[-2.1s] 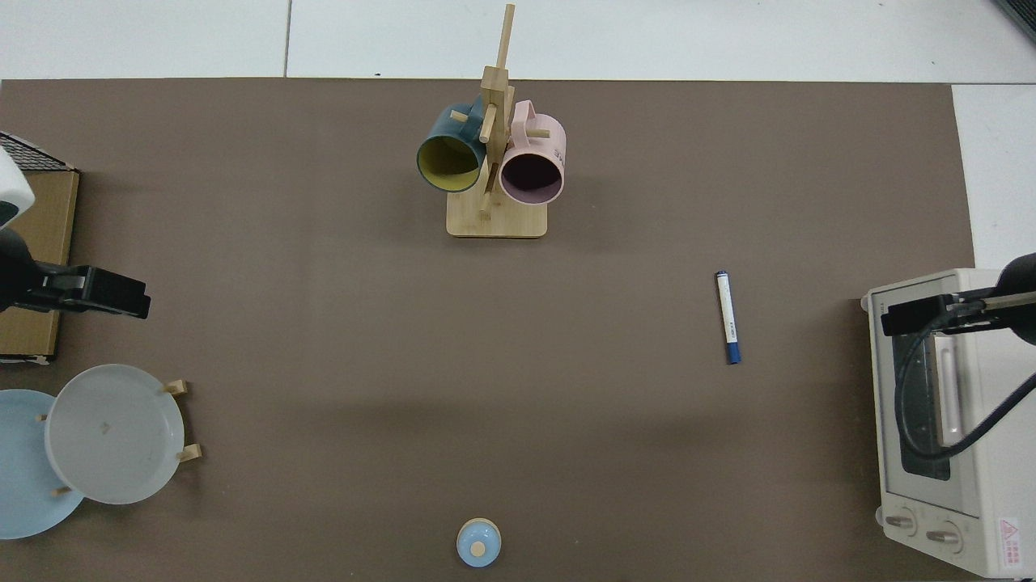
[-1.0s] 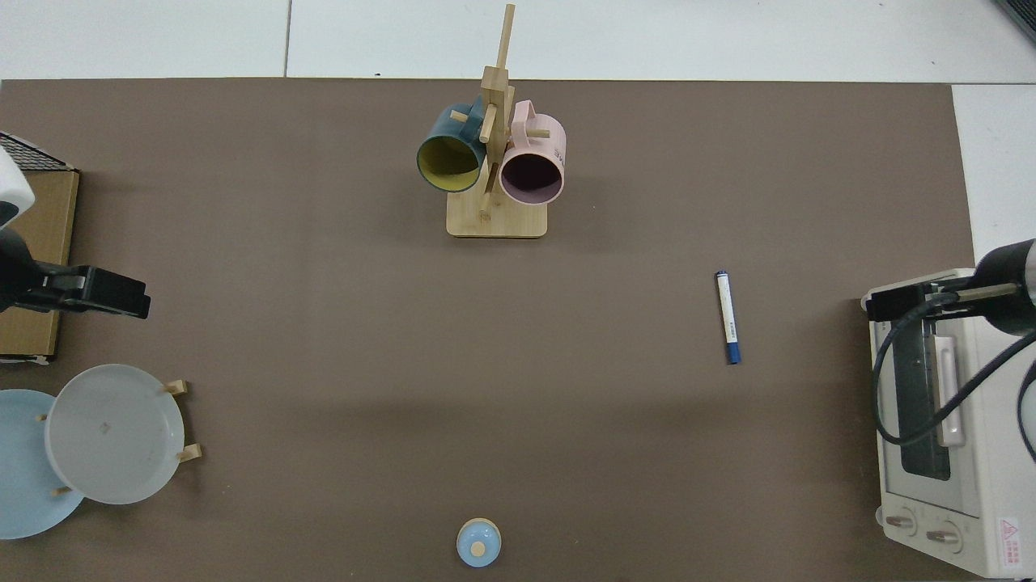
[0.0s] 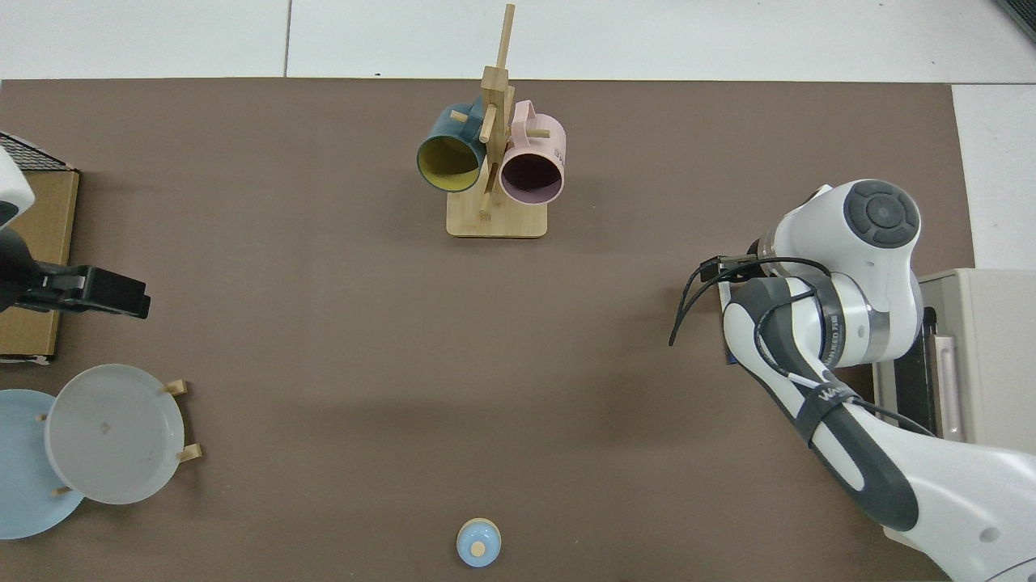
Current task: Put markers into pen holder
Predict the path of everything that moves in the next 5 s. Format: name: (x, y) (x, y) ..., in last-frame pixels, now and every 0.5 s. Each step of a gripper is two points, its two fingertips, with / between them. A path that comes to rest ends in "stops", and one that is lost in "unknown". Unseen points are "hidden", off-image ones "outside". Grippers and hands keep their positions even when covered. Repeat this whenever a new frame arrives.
white marker with blue cap: (728, 317) hidden (722, 318) (655, 298) (587, 282) (507, 270) (403, 288) (371, 307) (383, 313) hidden hidden
robot's left gripper: (127, 305)/(35, 299) (127, 305)/(35, 299) (144, 307)/(52, 299) (145, 307)/(53, 298) (124, 321)/(45, 285) (102, 344)/(59, 271) (189, 367)/(154, 286) (265, 395)/(242, 299) (317, 405)/(297, 319) (338, 359)/(315, 280) (351, 359)/(330, 286)
robot's right gripper: (761, 278)/(704, 279) (751, 295)/(696, 293) (723, 294)/(713, 293) (666, 278)/(658, 271) (601, 275)/(596, 264) (524, 282)/(522, 268) (431, 303)/(431, 289) (400, 321)/(401, 306) (401, 327)/(402, 313) (413, 339)/(413, 324) (418, 341)/(417, 327)

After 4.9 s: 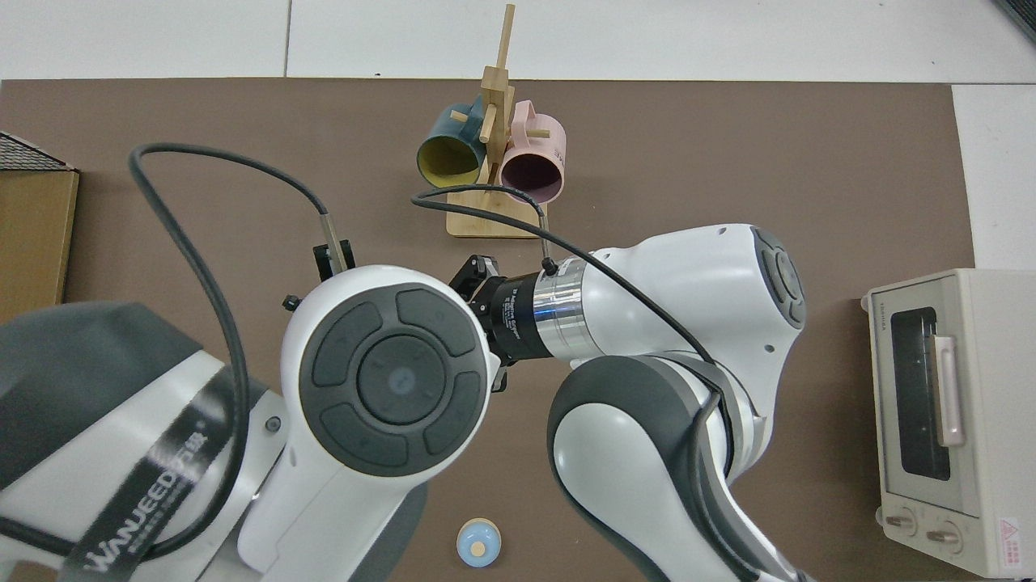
white marker with blue cap: hidden hidden hidden hidden hidden hidden hidden (411, 302) (349, 292) (201, 280) (32, 280)
robot's left gripper: (347, 361)/(324, 281) (356, 344)/(345, 312) (358, 341)/(351, 321) (355, 336)/(348, 316) (355, 336)/(348, 317) (354, 337)/(348, 318) (352, 337)/(346, 320) (349, 336)/(343, 319) (301, 333)/(293, 317) (125, 308)/(116, 293) outside
robot's right gripper: (418, 341)/(417, 326) (424, 337)/(422, 323) (427, 340)/(424, 320) (440, 390)/(421, 310) (448, 390)/(427, 309) (461, 385)/(433, 306) (486, 377)/(455, 297) (521, 366)/(483, 290) (656, 331)/(586, 297) (733, 294)/(656, 305) (885, 282)/(808, 276)

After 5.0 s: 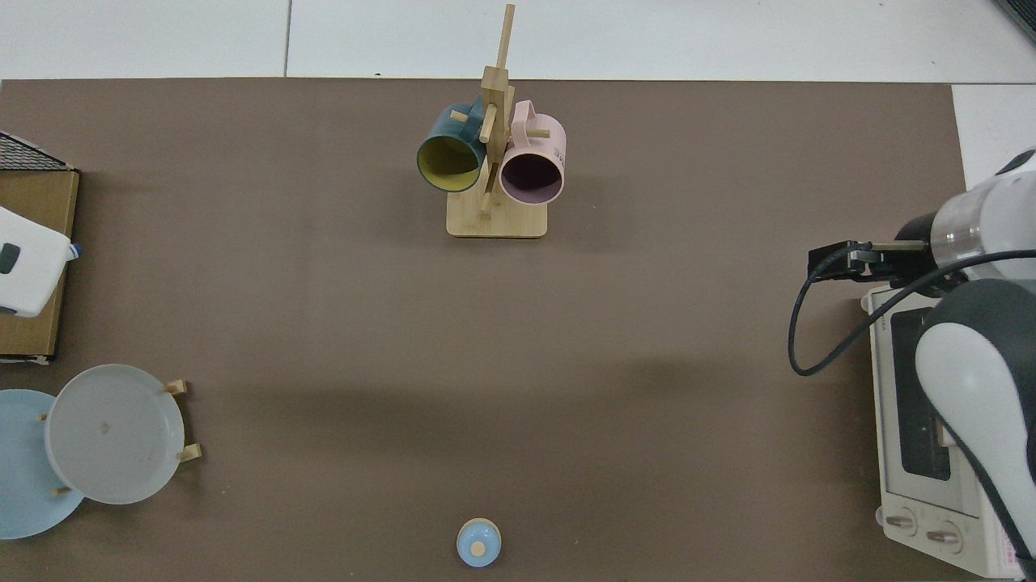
robot's right gripper: (882, 282)/(805, 276) (903, 280)/(824, 273) stops

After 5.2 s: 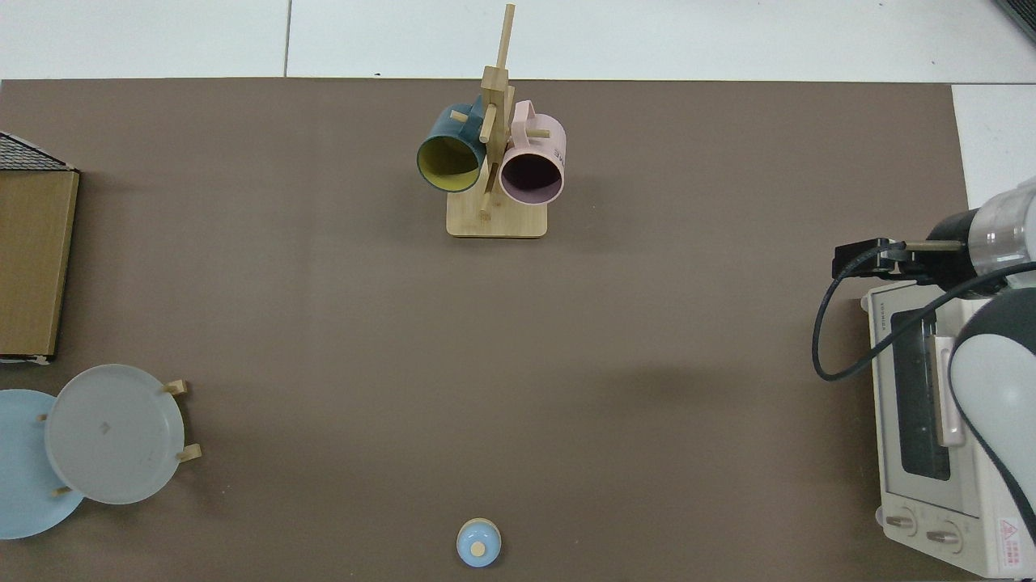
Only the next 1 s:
robot's left gripper: outside outside (75, 304)/outside

